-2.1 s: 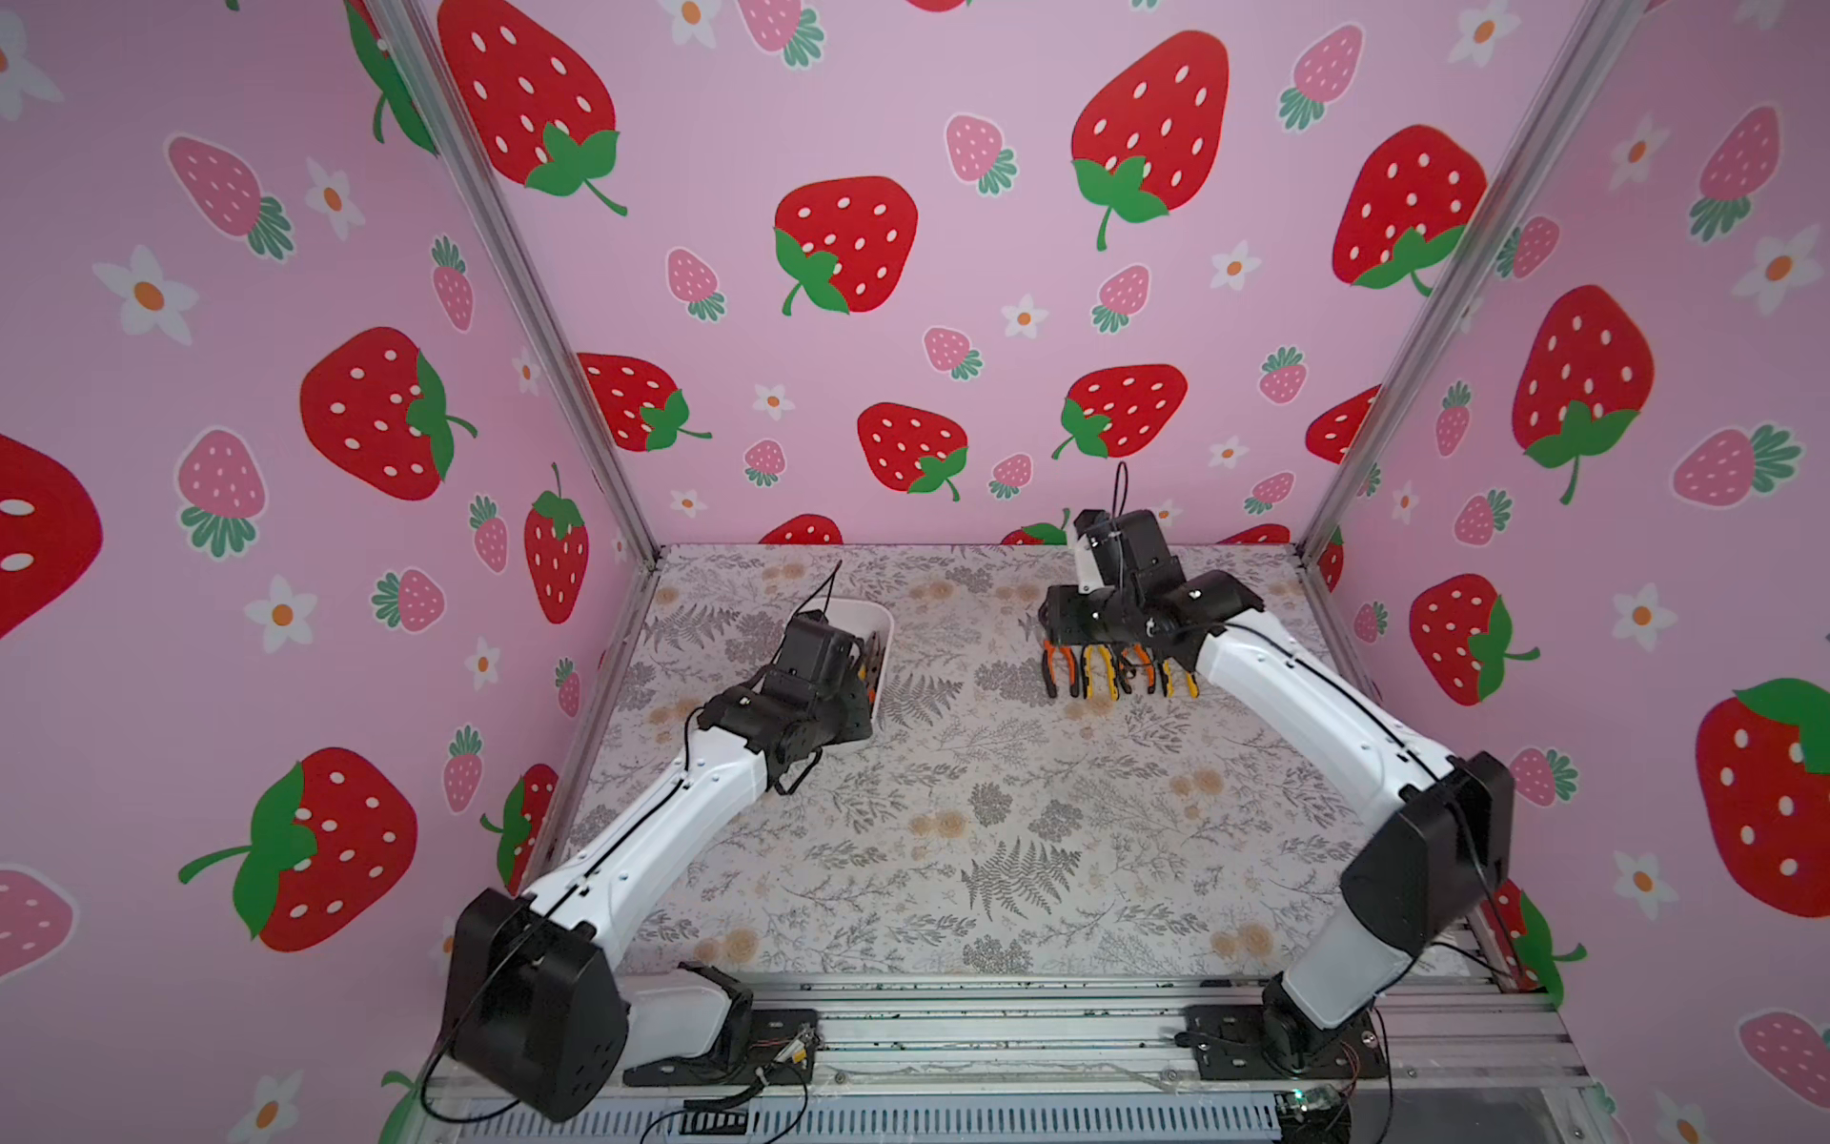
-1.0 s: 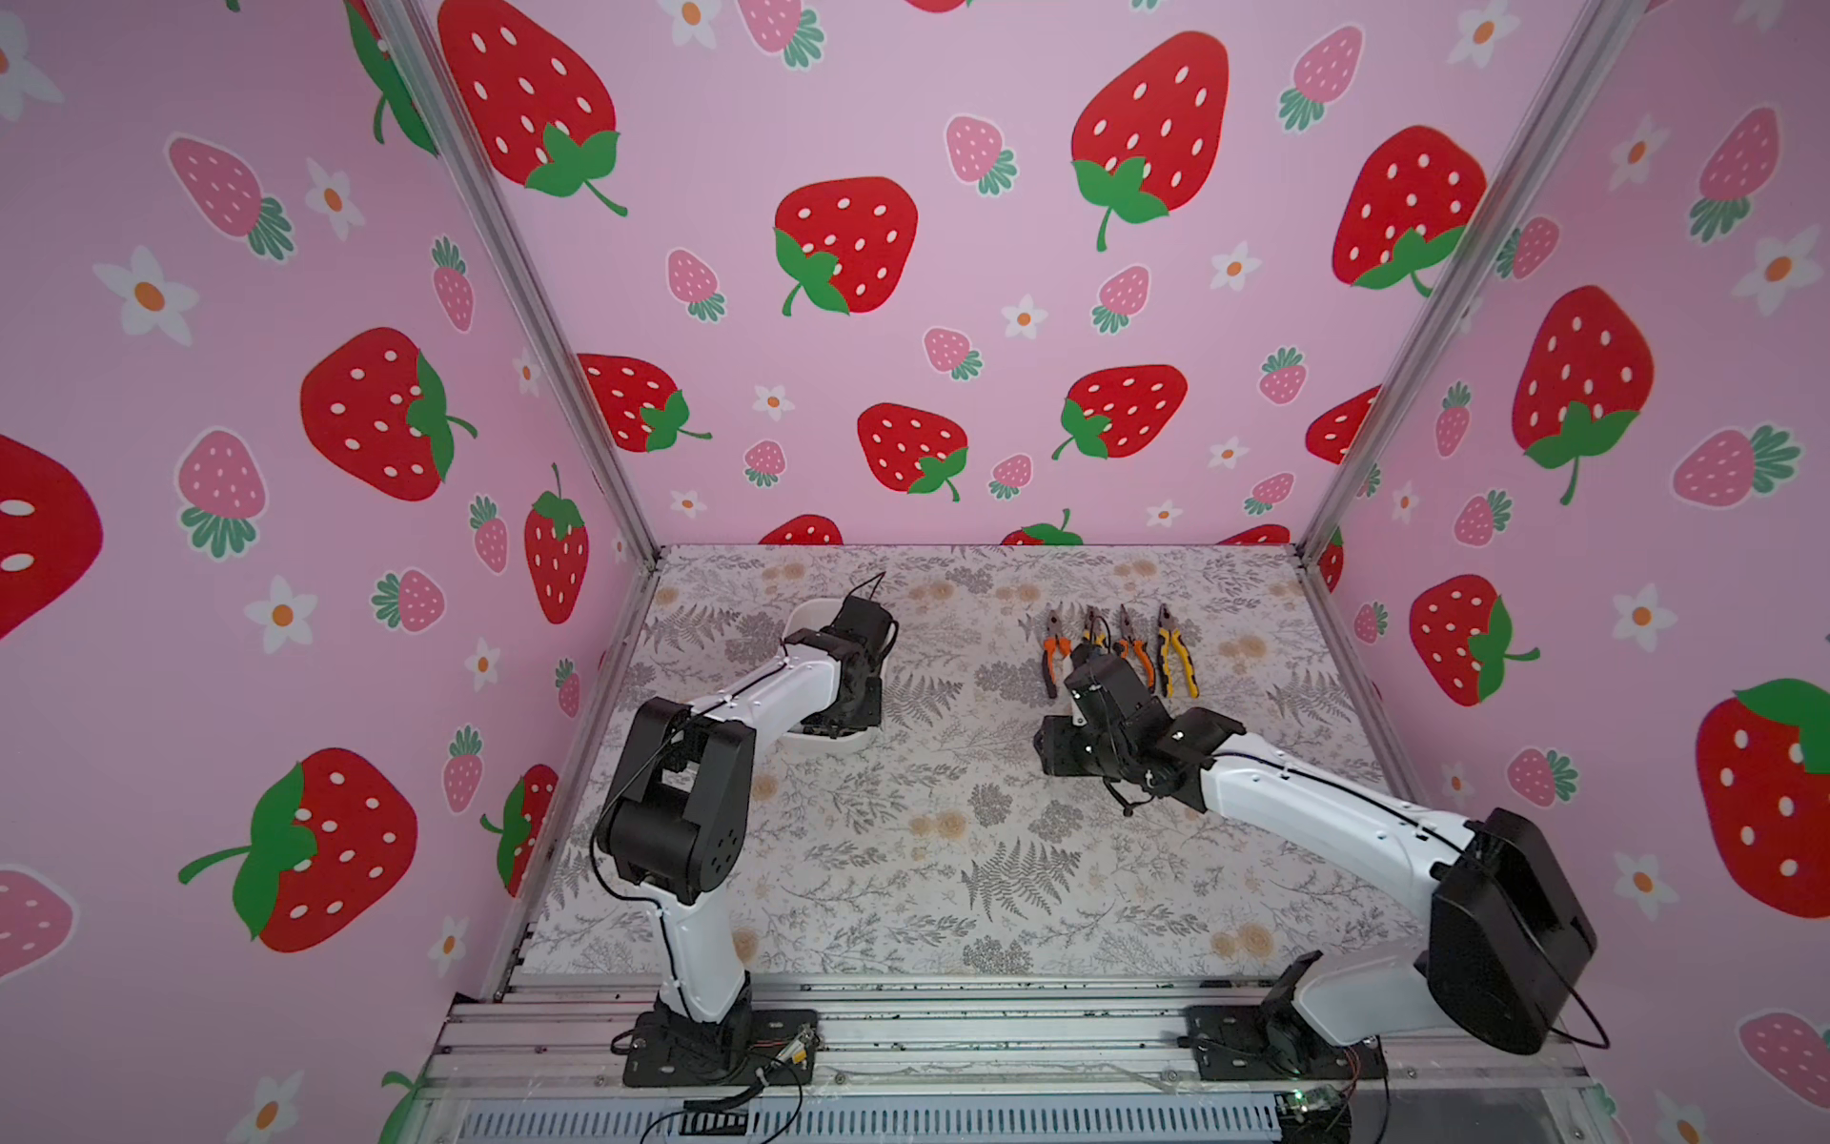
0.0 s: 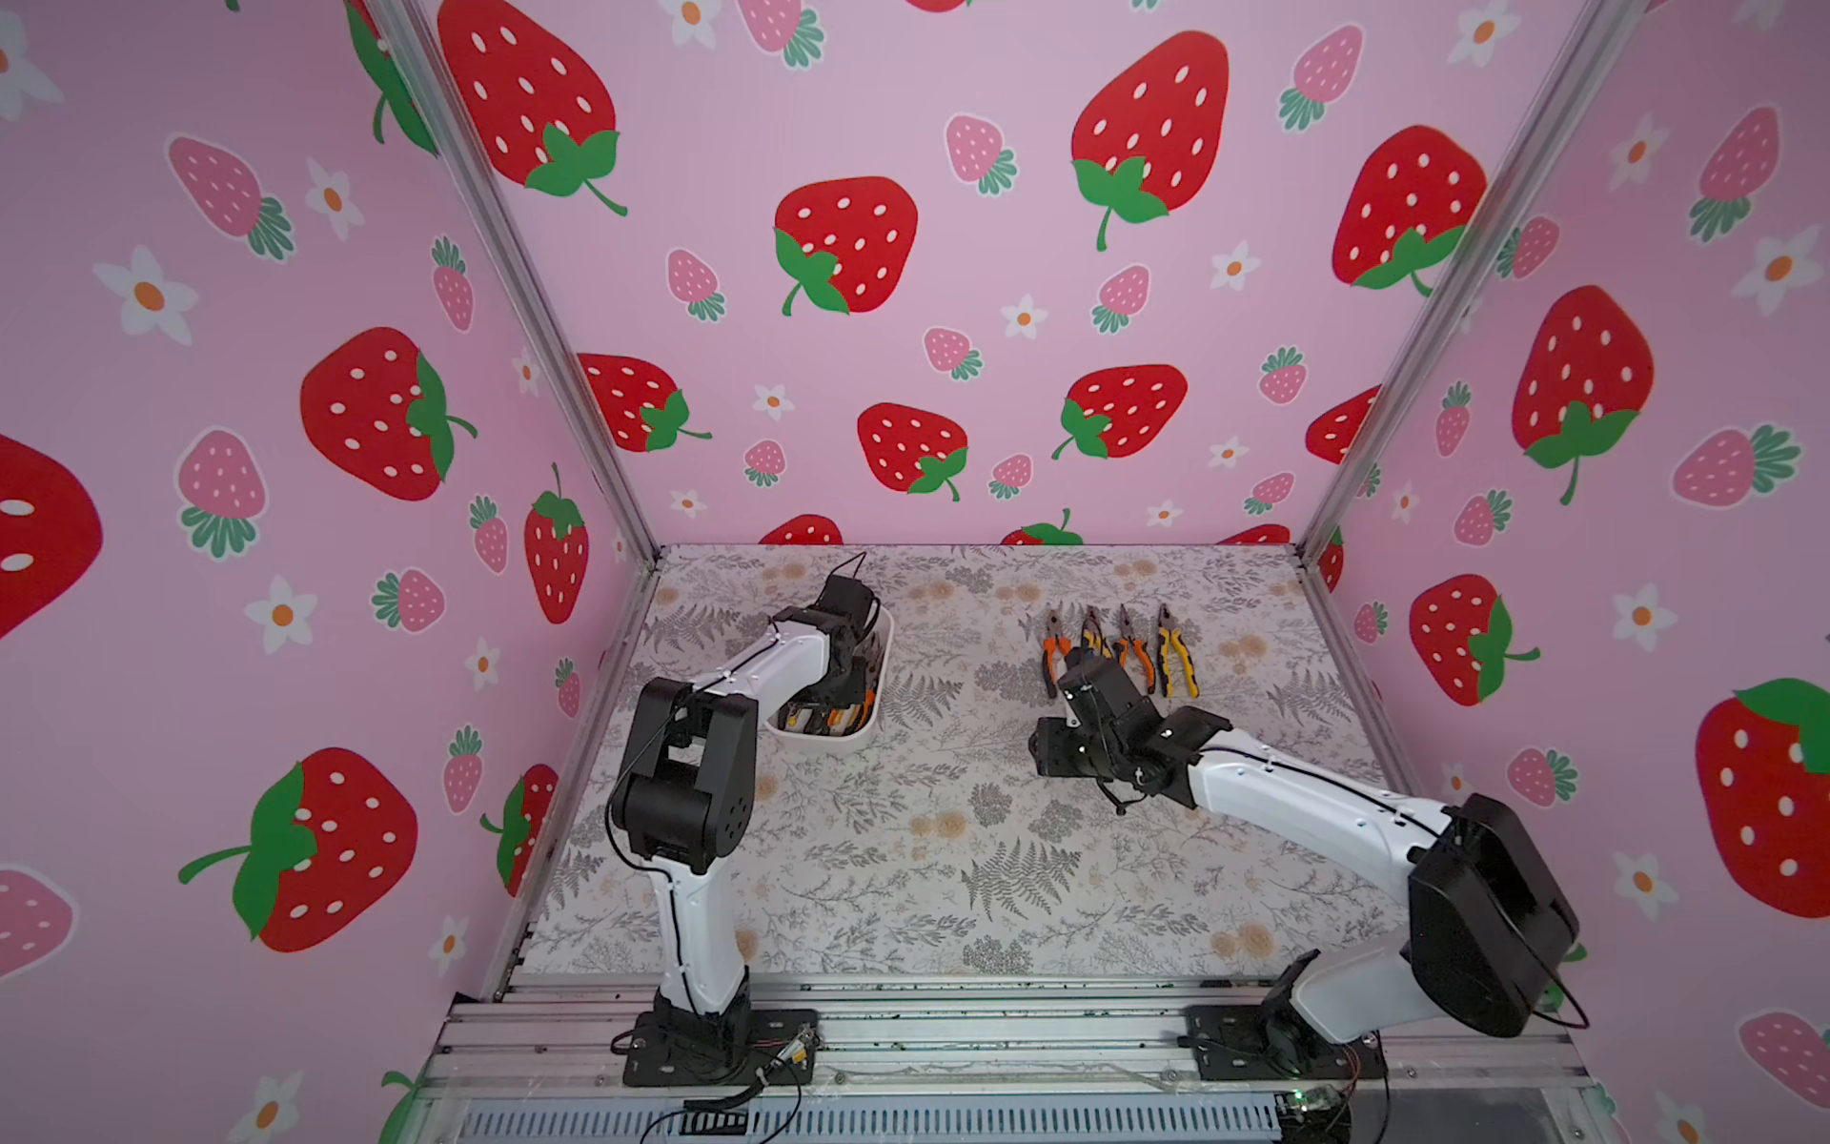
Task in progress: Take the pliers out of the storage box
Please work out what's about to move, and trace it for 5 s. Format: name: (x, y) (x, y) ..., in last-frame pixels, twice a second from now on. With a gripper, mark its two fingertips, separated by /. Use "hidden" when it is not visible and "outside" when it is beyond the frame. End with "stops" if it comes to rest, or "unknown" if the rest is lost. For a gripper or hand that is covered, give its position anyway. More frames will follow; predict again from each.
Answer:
robot's left gripper: (821, 698)/(835, 698) (827, 696)/(828, 696) (816, 695)/(836, 694) (818, 716)/(835, 715) (830, 707)/(831, 707) (827, 691)/(829, 691) (830, 695)/(846, 693) (839, 696)/(843, 696) (830, 699)/(851, 701) (834, 701)/(840, 702) (810, 646)/(817, 647)

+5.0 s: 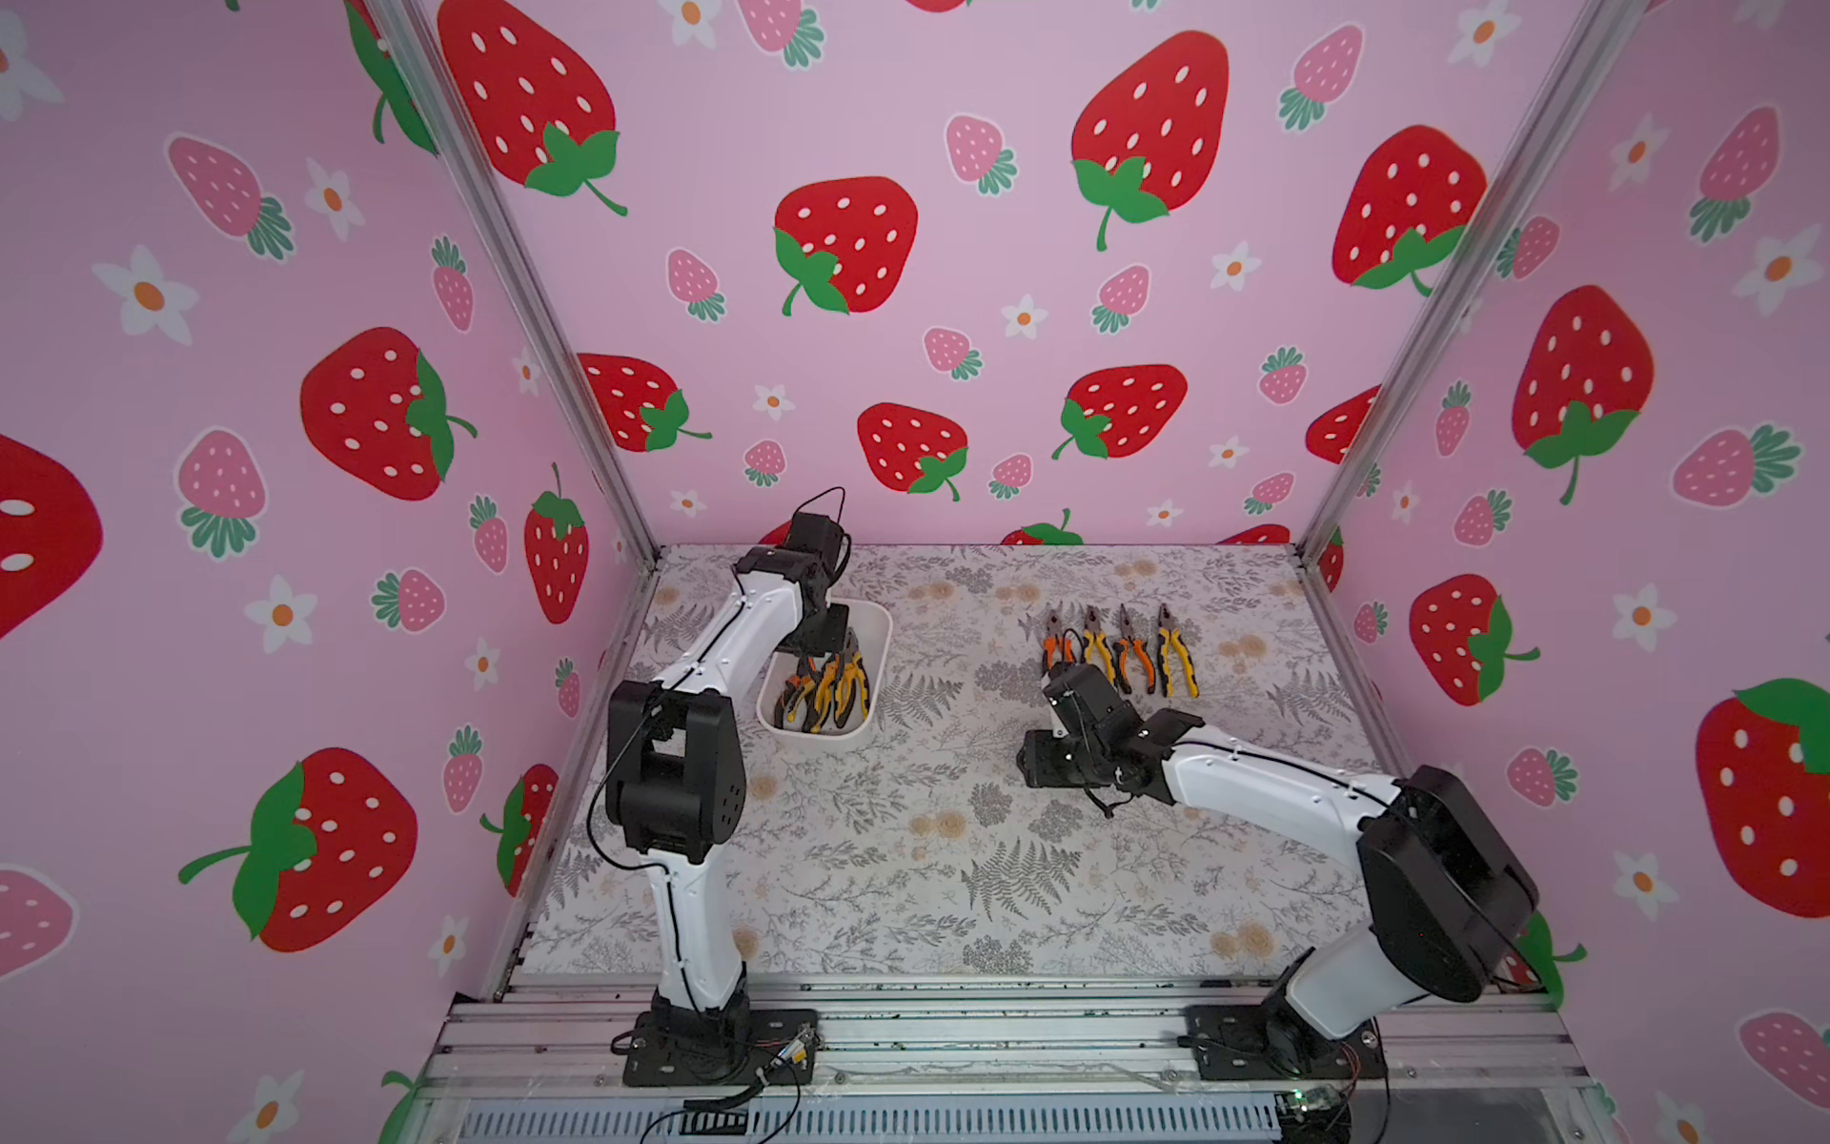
orange-handled pliers: (826, 681) (821, 681) (815, 681) (813, 677) (811, 666) (826, 647) (908, 668) (987, 720) stops
robot's left gripper: (810, 646)/(817, 647) (806, 673)/(814, 674) (800, 692)/(821, 693) (803, 693)/(823, 694) (813, 689)/(823, 689) (795, 655)/(805, 655) (879, 704)/(889, 707) (951, 742)/(961, 747) (946, 744)/(957, 748) (956, 737)/(966, 741) (965, 736)/(974, 740)
robot's right gripper: (1018, 763)/(1046, 764) (1018, 765)/(1045, 766) (1017, 767)/(1044, 768) (1016, 767)/(1044, 768) (1016, 769)/(1044, 770) (1016, 770)/(1043, 771) (1018, 716)/(1048, 716) (1028, 662)/(1058, 667) (1023, 661)/(1055, 671) (1002, 666)/(1034, 677) (997, 678)/(1016, 685)

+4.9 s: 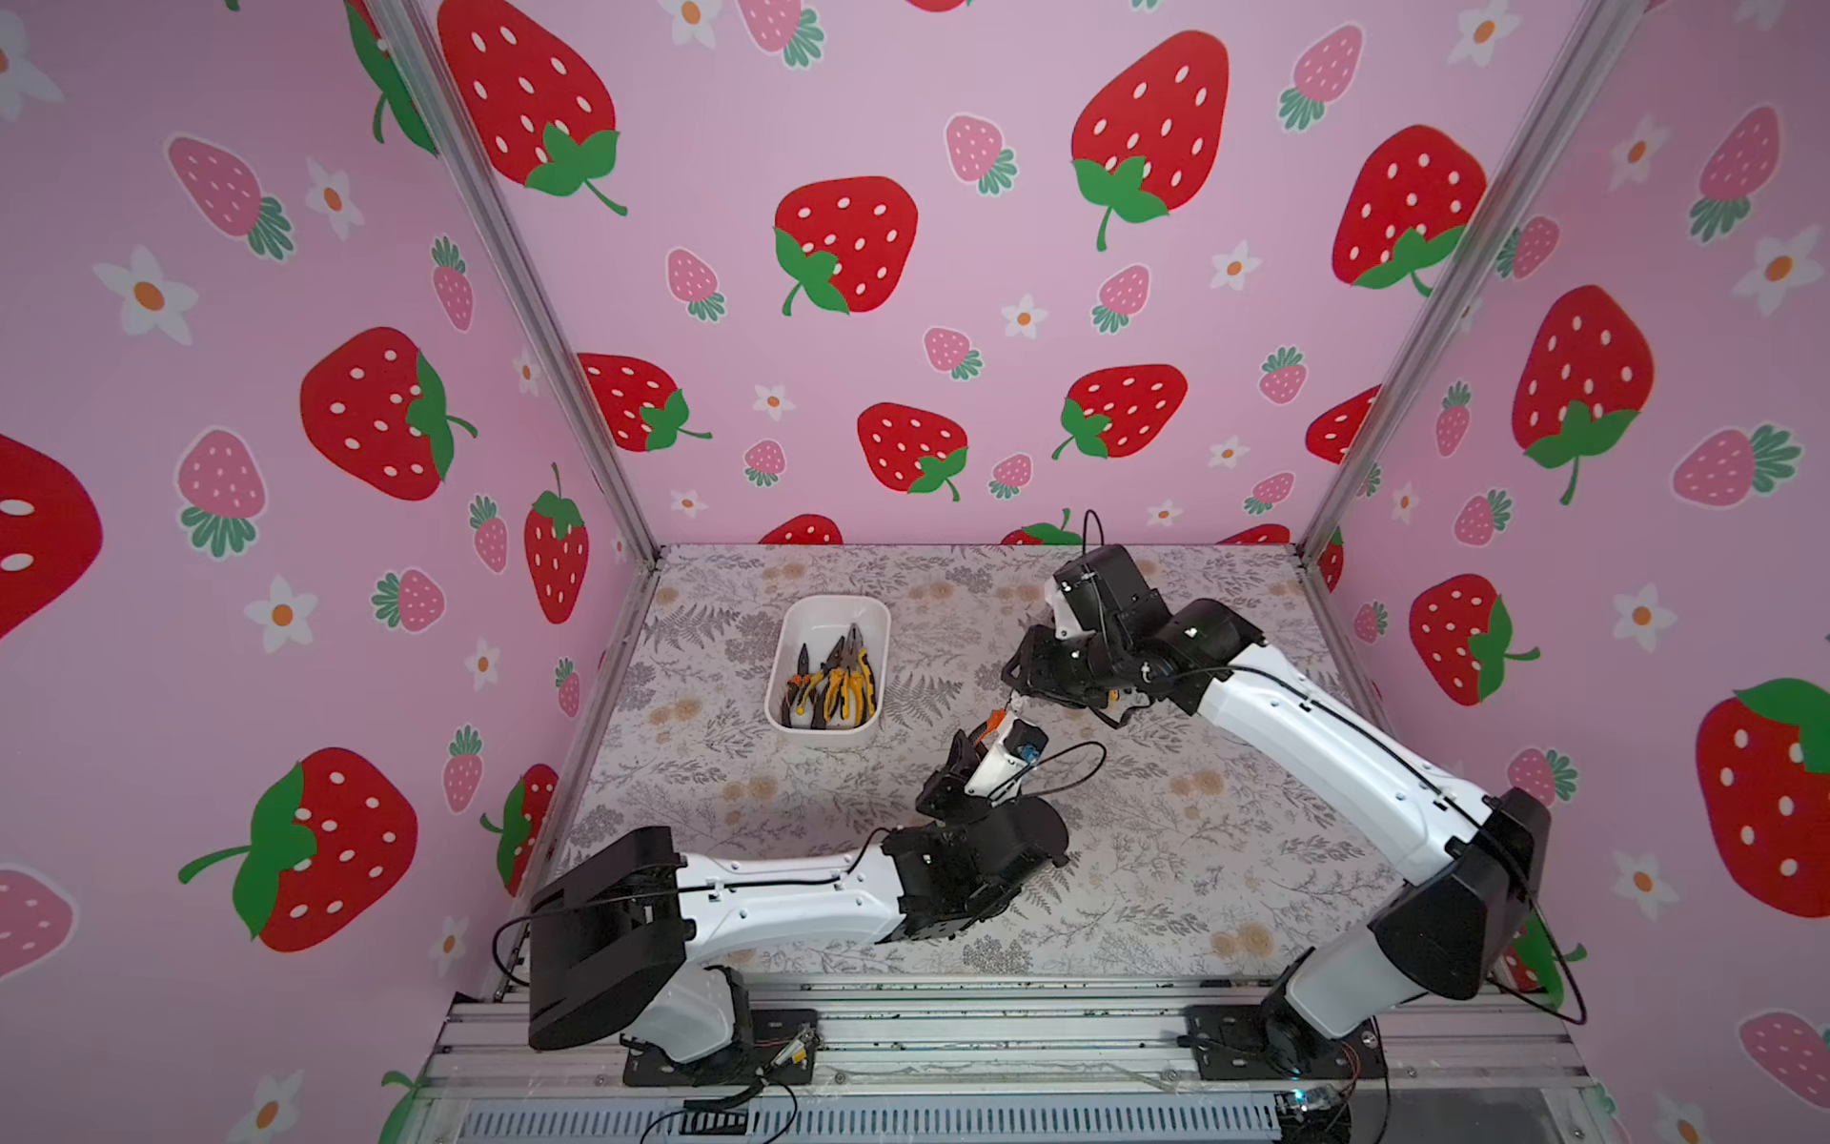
orange-handled pliers: (998, 724) (1004, 718) (1006, 715) (1037, 713) (1040, 711) (1028, 675) (1022, 665) stops
robot's left gripper: (965, 736)/(975, 740) (970, 726)/(979, 730) (968, 726)/(977, 729) (905, 740)/(956, 753) (838, 774)/(891, 784) (833, 799)/(885, 808) (862, 795)/(911, 804) (855, 798)/(902, 805) stops
robot's right gripper: (996, 678)/(1016, 684) (998, 689)/(1013, 695) (1001, 685)/(1011, 689) (1039, 666)/(1050, 668) (1026, 672)/(1036, 673) (1011, 618)/(1019, 618) (1004, 632)/(1012, 632) stops

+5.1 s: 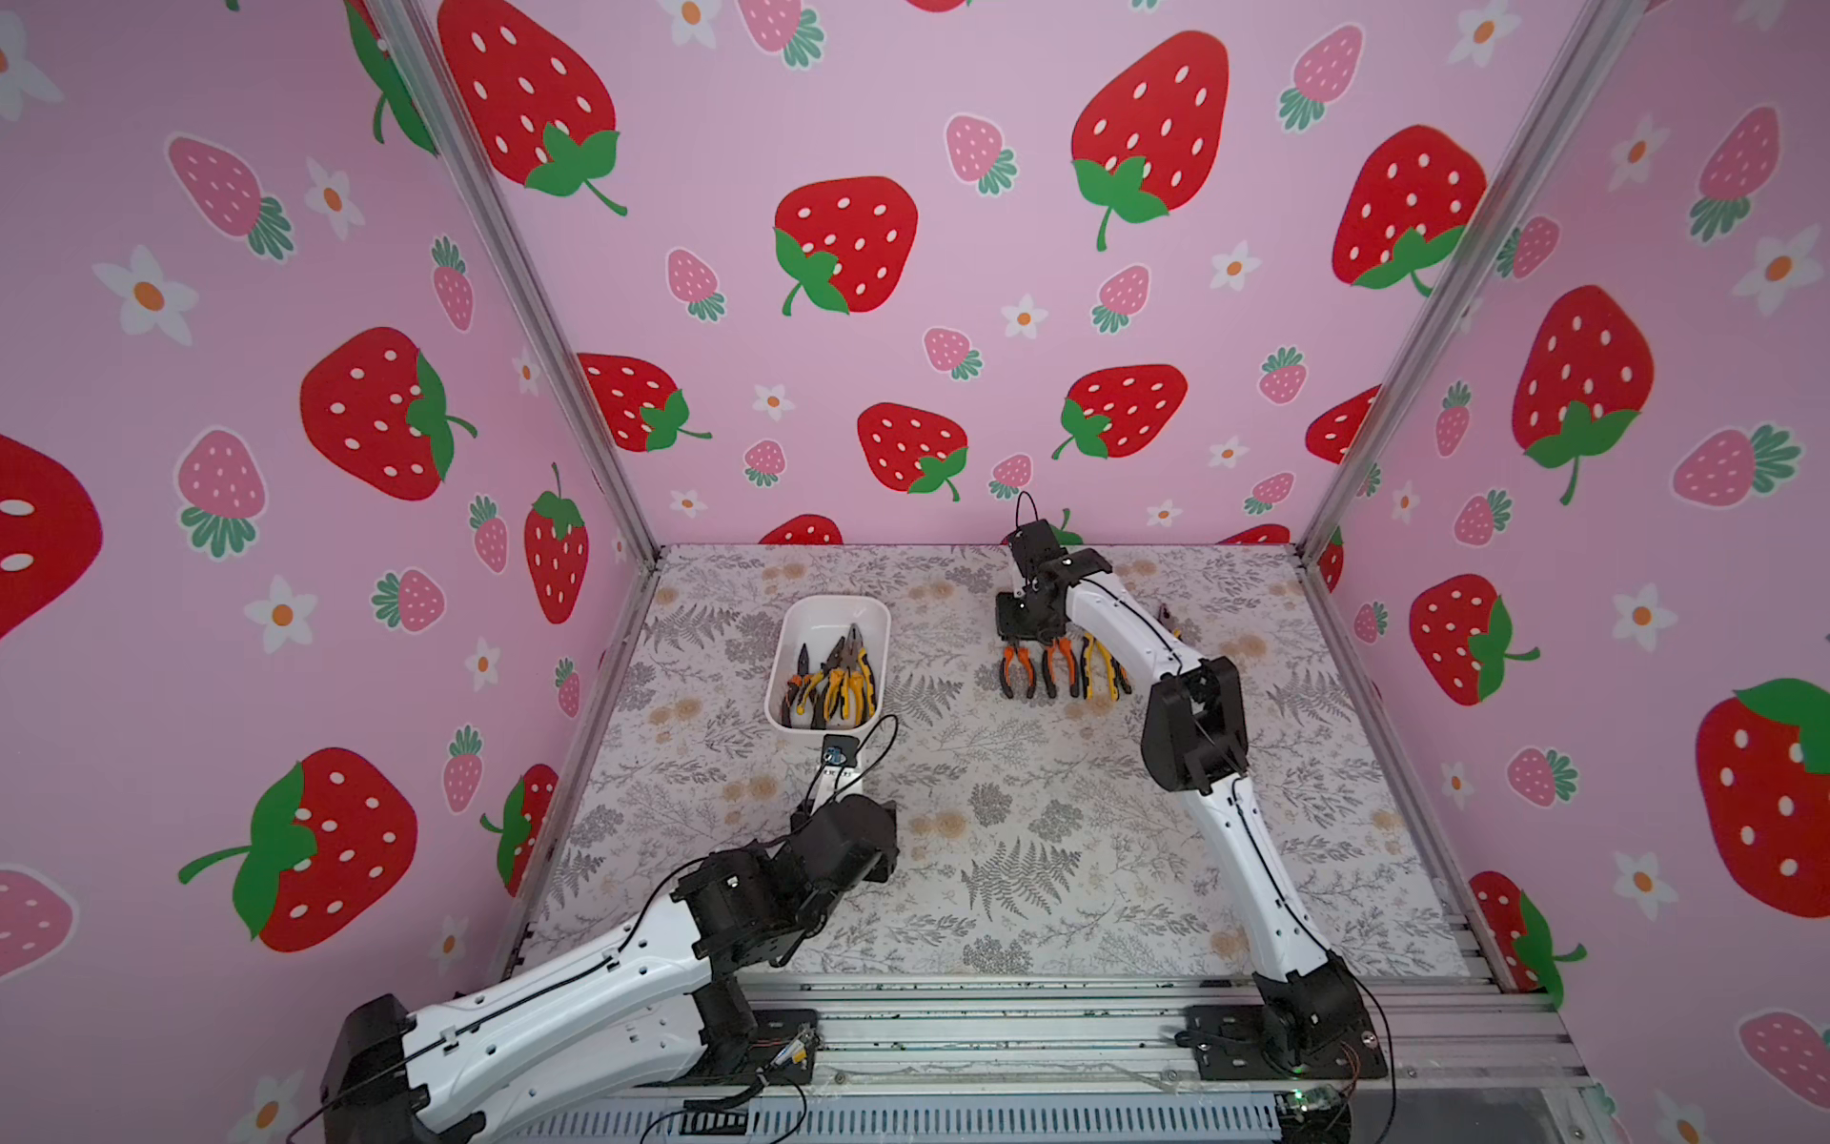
amber and black combination pliers: (843, 686) (843, 686) (843, 686) (843, 686) (843, 686) (843, 686) (843, 686) (857, 679) (929, 713) (954, 738) (964, 737)
robot's left gripper: (846, 803)/(893, 807) (846, 791)/(895, 796) (824, 723)/(868, 718) (808, 704)/(845, 698) (813, 688)/(841, 687) (813, 703)/(837, 703) (819, 709)/(828, 710) (818, 673)/(828, 673) (886, 735)/(897, 739) (905, 746)/(916, 751) (911, 747)/(922, 752)
robot's right gripper: (999, 630)/(1016, 631) (1018, 590)/(1042, 590) (1075, 768)/(1101, 764) (1071, 767)/(1098, 762) (1071, 760)/(1097, 756) (1071, 761)/(1098, 756) (1071, 761)/(1098, 756) (1072, 760)/(1098, 756) (1021, 703)/(1054, 701) (966, 656)/(999, 664) (955, 667)/(986, 678)

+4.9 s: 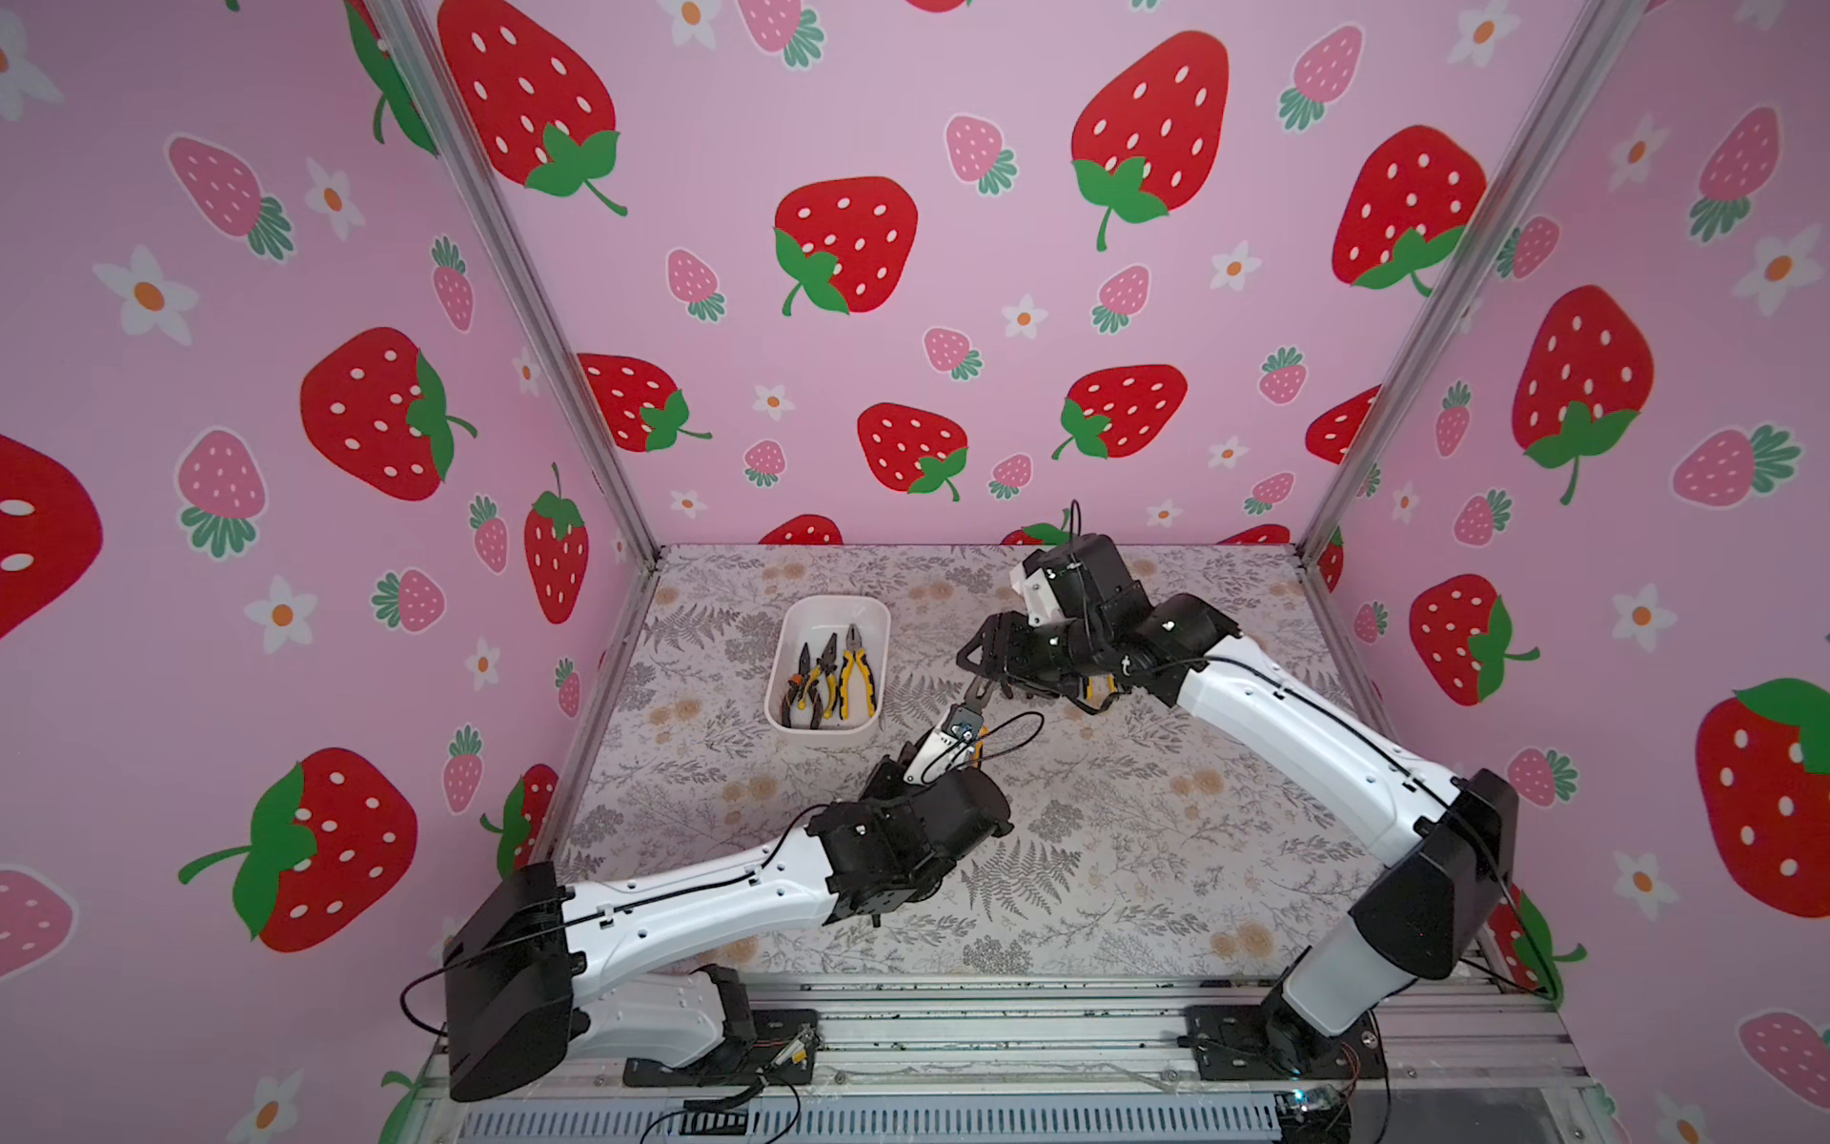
amber and black combination pliers: (964, 738) (964, 735) (965, 735) (990, 736) (1166, 758) (1187, 798) (1199, 784) (1202, 774) stops
robot's left gripper: (912, 748)/(923, 753) (911, 739)/(921, 744) (909, 744)/(919, 749) (897, 734)/(940, 748) (871, 769)/(915, 780) (879, 789)/(922, 801) stops
robot's right gripper: (954, 662)/(985, 674) (952, 694)/(976, 702) (953, 696)/(966, 702) (985, 702)/(999, 706) (1171, 707)/(1187, 710) (1181, 759)/(1197, 761) (1191, 744)/(1206, 744) (1193, 731)/(1207, 731) (1185, 730)/(1199, 730) stops

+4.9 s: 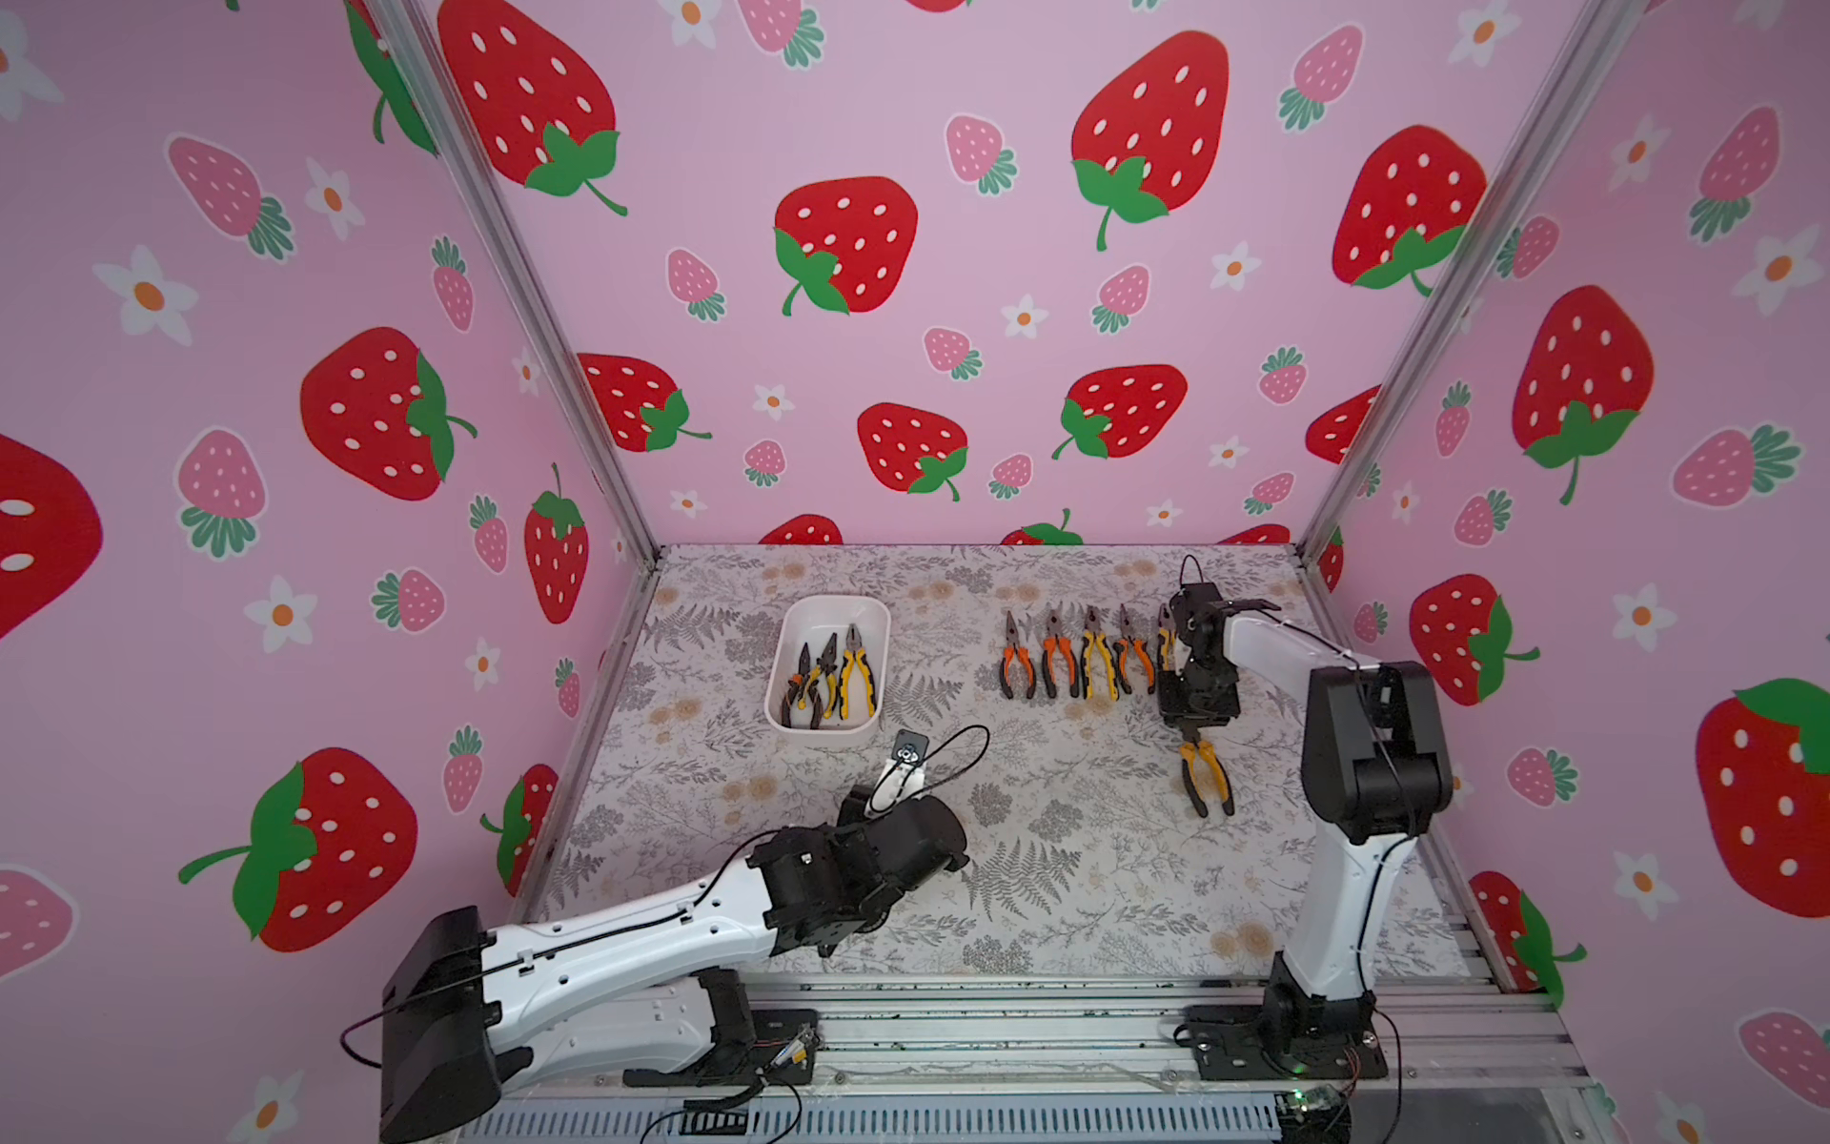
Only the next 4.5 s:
yellow and black long-nose pliers: (826, 681) (826, 681) (826, 681) (826, 681) (826, 681) (824, 680) (833, 662) (889, 663) (947, 734) (965, 753)
robot's left gripper: (883, 792)/(926, 806) (872, 778)/(919, 792) (806, 732)/(852, 729) (805, 699)/(835, 696) (799, 688)/(827, 692) (802, 696)/(812, 697) (796, 677)/(805, 678) (847, 707)/(856, 706) (911, 781)/(921, 781) (937, 800)/(947, 801)
robot's right gripper: (1177, 727)/(1201, 728) (1194, 659)/(1228, 662) (1099, 755)/(1130, 751) (1083, 740)/(1118, 736) (1082, 741)/(1117, 736) (1082, 741)/(1117, 736) (1079, 738)/(1114, 732) (1056, 736)/(1092, 729) (1004, 774)/(1040, 761) (988, 785)/(1024, 771)

